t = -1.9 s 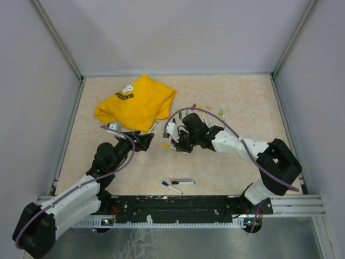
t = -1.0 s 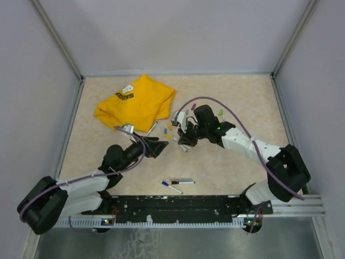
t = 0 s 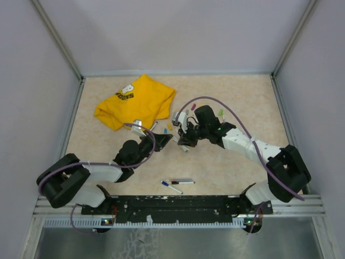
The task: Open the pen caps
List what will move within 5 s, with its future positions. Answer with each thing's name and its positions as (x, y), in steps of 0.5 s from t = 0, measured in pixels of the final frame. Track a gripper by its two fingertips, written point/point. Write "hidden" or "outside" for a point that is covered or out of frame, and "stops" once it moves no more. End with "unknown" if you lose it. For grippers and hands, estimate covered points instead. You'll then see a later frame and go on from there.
robot's left gripper: (171, 134)/(171, 134) (174, 134)/(174, 134) (147, 115)/(147, 115) (140, 124)/(140, 124) (138, 134)/(139, 134) (138, 134)/(138, 134) (138, 134)/(138, 134) (141, 136)/(141, 136) (148, 139)/(148, 139) (154, 140)/(154, 140) (156, 140)/(156, 140)
robot's right gripper: (178, 143)/(178, 142) (177, 145)/(177, 143) (176, 148)/(176, 147) (176, 150)/(176, 150) (175, 147)/(176, 146) (174, 147)/(177, 144) (175, 147)/(178, 145) (174, 140)/(176, 136) (179, 138)/(181, 134) (180, 136)/(182, 132) (181, 136)/(183, 132)

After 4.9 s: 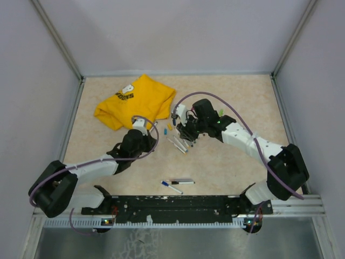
robot's left gripper: (156, 140)/(156, 140) (158, 139)/(158, 139) (160, 136)/(160, 136) (157, 136)/(159, 136) (156, 135)/(160, 135) (152, 132)/(160, 133) (145, 133)/(159, 136) (140, 130)/(155, 134) (136, 134)/(152, 139) stops
robot's right gripper: (181, 136)/(183, 132) (181, 137)/(183, 133) (181, 138)/(183, 133) (181, 138)/(183, 134) (181, 138)/(183, 134) (181, 138)/(183, 134) (179, 145)/(180, 140) (184, 159)/(183, 152) (190, 166)/(188, 158) (188, 168)/(187, 161) (186, 170)/(185, 164)

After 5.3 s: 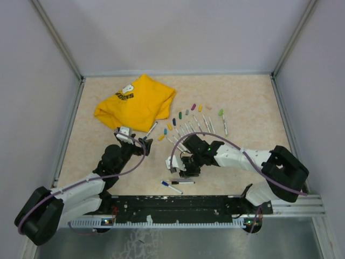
robot's right gripper: (185, 177)/(183, 171) (180, 186)/(178, 181) (178, 193)/(177, 193) (178, 194)/(177, 194) (180, 181)/(179, 179) (180, 179)/(179, 174) (180, 177)/(179, 173) (181, 178)/(179, 173) (181, 181)/(180, 176) (182, 181)/(180, 176) (182, 178)/(181, 176)

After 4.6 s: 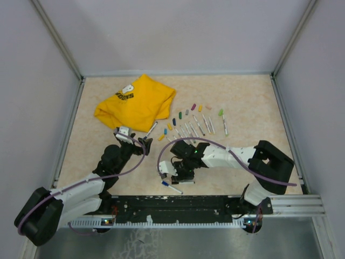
gray pen with pinkish cap: (180, 180) (180, 175) (181, 171) (180, 169) (180, 168) (180, 166) (180, 166) (181, 164) (181, 163) (181, 168) (181, 174)
robot's right gripper: (182, 181)/(180, 176) (181, 176)/(181, 175) (181, 169)/(180, 168) (180, 167)/(180, 165) (180, 167)/(180, 165) (180, 164)/(180, 164) (180, 164)/(180, 164) (181, 163)/(181, 162) (181, 162)/(181, 161) (182, 160)/(182, 160) (181, 170)/(181, 163)

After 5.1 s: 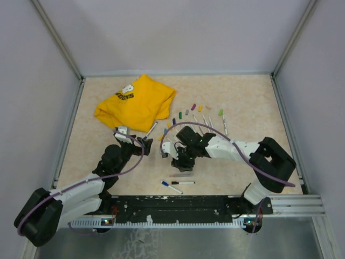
robot's right gripper: (181, 171)/(180, 163) (179, 179)/(178, 170) (179, 180)/(177, 172) (179, 180)/(178, 172) (178, 177)/(178, 172) (178, 175)/(178, 169) (179, 175)/(178, 170) (178, 179)/(176, 173) stops

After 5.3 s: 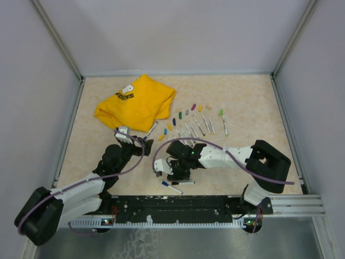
gray pen with pinkish cap: (180, 180) (180, 180) (180, 180) (180, 175) (180, 171) (179, 170) (179, 167) (181, 162) (183, 158) (184, 156) (184, 155)
robot's left gripper: (137, 136)/(152, 139) (137, 136)/(152, 139) (137, 136)/(152, 139) (137, 136)/(152, 139) (137, 136)/(152, 139) (137, 135)/(152, 138) (137, 136)/(152, 139) (144, 138)/(156, 142) (151, 141)/(161, 146) (154, 140)/(161, 145) (156, 141)/(163, 144)
robot's right gripper: (178, 181)/(176, 174) (178, 180)/(177, 173) (179, 181)/(178, 175) (179, 175)/(179, 172) (180, 170)/(180, 169) (180, 171)/(180, 168) (178, 169)/(178, 168) (181, 163)/(181, 163) (181, 158)/(181, 157) (181, 155)/(182, 154) (182, 155)/(182, 154)

